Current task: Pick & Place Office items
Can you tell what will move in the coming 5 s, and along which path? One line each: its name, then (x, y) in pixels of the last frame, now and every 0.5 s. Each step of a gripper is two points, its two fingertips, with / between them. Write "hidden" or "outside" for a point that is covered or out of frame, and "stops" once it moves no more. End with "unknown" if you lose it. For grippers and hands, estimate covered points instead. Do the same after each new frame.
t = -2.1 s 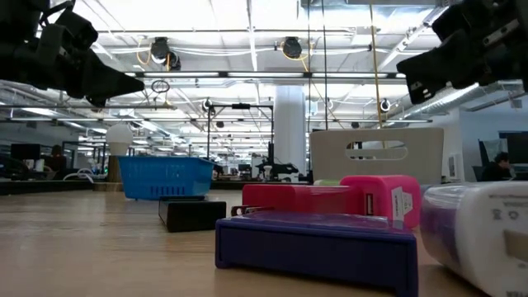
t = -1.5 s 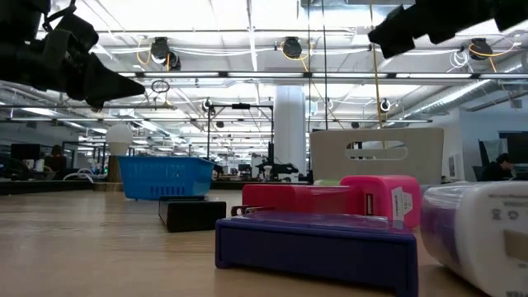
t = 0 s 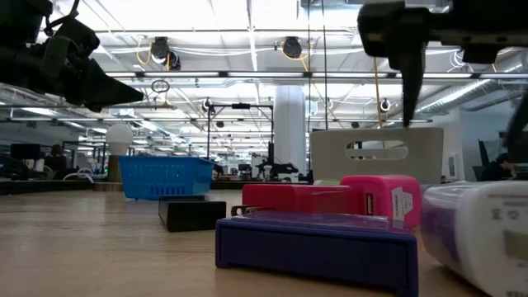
white power adapter: hidden hidden hidden hidden hidden (417, 110) hidden (407, 50) (413, 75) stops
robot's right gripper: (485, 157)/(398, 135) (471, 192)/(393, 172) (475, 211)/(399, 192) (460, 225)/(393, 210) (460, 220)/(398, 208) outside/(364, 7) outside (409, 37)/(401, 47) (414, 61)/(406, 70) (417, 63)/(407, 73) (417, 67)/(407, 75)

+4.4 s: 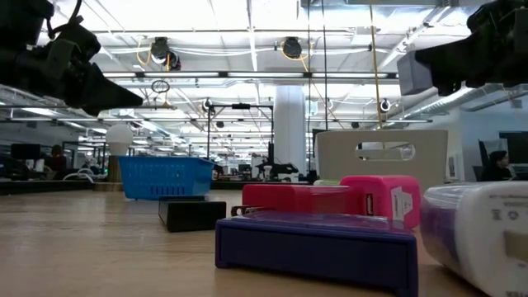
white power adapter: (416, 73) (416, 75) (416, 80) (402, 69) (387, 58) (378, 109) (373, 148) hidden hidden hidden hidden
robot's left gripper: (143, 100)/(143, 99) (143, 101)/(142, 100) (143, 101)/(143, 100) (143, 101)/(143, 100) (143, 100)/(143, 99) (143, 101)/(143, 101) (143, 102)/(142, 101) (142, 104)/(142, 104) (142, 105)/(142, 104) (141, 108)/(141, 108) (140, 111)/(140, 110)
robot's right gripper: (417, 62)/(408, 71) (417, 65)/(407, 74) (417, 71)/(407, 79) (415, 58)/(407, 67) (390, 35)/(386, 44) (353, 97)/(351, 103) (352, 147)/(349, 152) (351, 171)/(348, 173) (343, 153)/(340, 157) (357, 30)/(351, 44) (407, 14)/(406, 14)

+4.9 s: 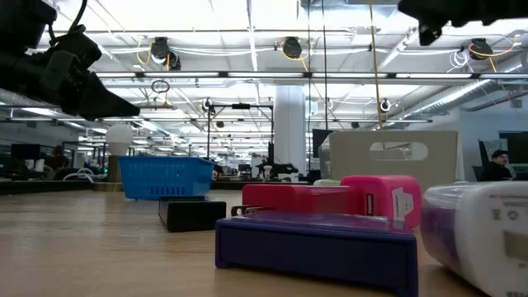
flat black box: (192, 214) (192, 214) (192, 214) (192, 214) (192, 214) (192, 214) (192, 214) (194, 214) (201, 207) (210, 174) (185, 35)
robot's left gripper: (140, 110)/(140, 110) (140, 111)/(140, 110) (143, 100)/(143, 99) (143, 101)/(143, 100) (164, 58)/(164, 57) (212, 63)/(211, 59) (213, 131)/(168, 125) (224, 188)/(168, 194) (212, 212)/(171, 214) (213, 182)/(181, 180) (186, 55)/(160, 46)
robot's right gripper: (399, 9)/(399, 10) (422, 25)/(422, 26) (412, 63)/(412, 63) (411, 70)/(411, 70) (411, 72)/(411, 72) (411, 73)/(411, 73) (411, 75)/(411, 75) (411, 75)/(411, 75) (410, 81)/(409, 81) stops

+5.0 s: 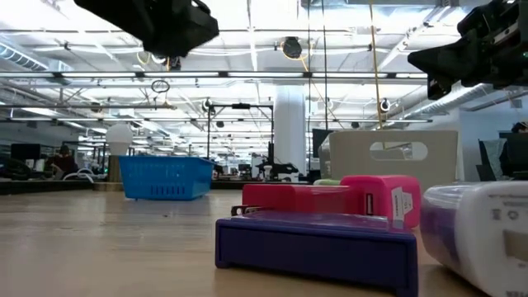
flat black box: (185, 35) (148, 57) (147, 60) (141, 55) (138, 58) (137, 63) (136, 68) (140, 27) (155, 15) (180, 66) (186, 142)
robot's left gripper: (186, 55)/(160, 46) (147, 70)/(129, 67) (146, 69)/(142, 65) (140, 65)/(135, 60) (134, 82)/(129, 78) (135, 83)/(131, 79) (135, 78)/(131, 73) (137, 25)/(134, 13) (156, 10)/outside (174, 70)/(177, 64) (177, 145)/(179, 144)

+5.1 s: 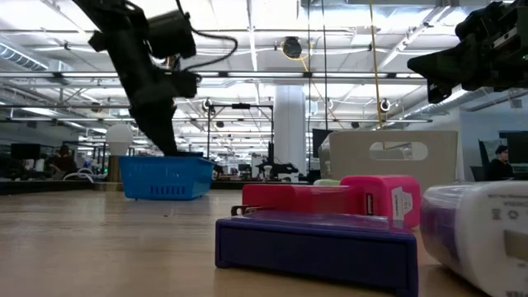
robot's left gripper: (174, 155)/(176, 154) (171, 178)/(173, 178) (174, 178)/(175, 178) (176, 168)/(177, 167) (194, 95)/(194, 90) outside outside (138, 40)/(138, 40) (143, 76)/(142, 75) (142, 85)/(142, 85) (143, 88)/(143, 87)
robot's right gripper: (409, 88)/(409, 88) (409, 88)/(409, 88) (409, 88)/(409, 88) (409, 89)/(409, 89) (409, 91)/(409, 91) (409, 91)/(409, 92) (409, 92)/(409, 92) (409, 92)/(409, 92) (409, 92)/(409, 93) (403, 101)/(403, 101) (381, 61)/(379, 63)

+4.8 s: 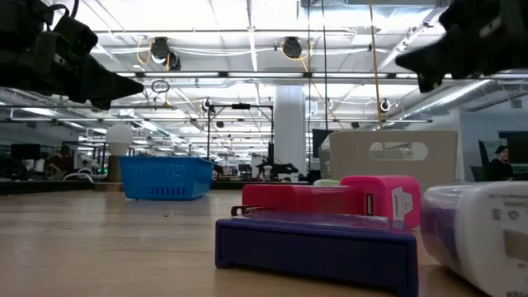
pink USB charger: (380, 202) (380, 202) (380, 202) (380, 202) (380, 202) (373, 183) (366, 163) (351, 51) hidden (424, 31) (423, 51)
robot's left gripper: (143, 87)/(143, 87) (143, 88)/(143, 87) (143, 91)/(142, 90) (143, 92)/(142, 91) (143, 92)/(142, 91) (143, 93)/(142, 92) (143, 93)/(142, 92) (142, 97)/(141, 96) (142, 98)/(141, 97) (142, 98)/(142, 97) (142, 102)/(141, 101)
robot's right gripper: (395, 67)/(394, 67) (364, 61)/(355, 68) (369, 46)/(339, 57) (392, 148)/(344, 145) (397, 202)/(341, 191) (392, 200)/(338, 191) (376, 235)/(337, 226) (353, 22)/(325, 35) outside/(385, 2) (422, 35)/(411, 45) (419, 56)/(409, 65)

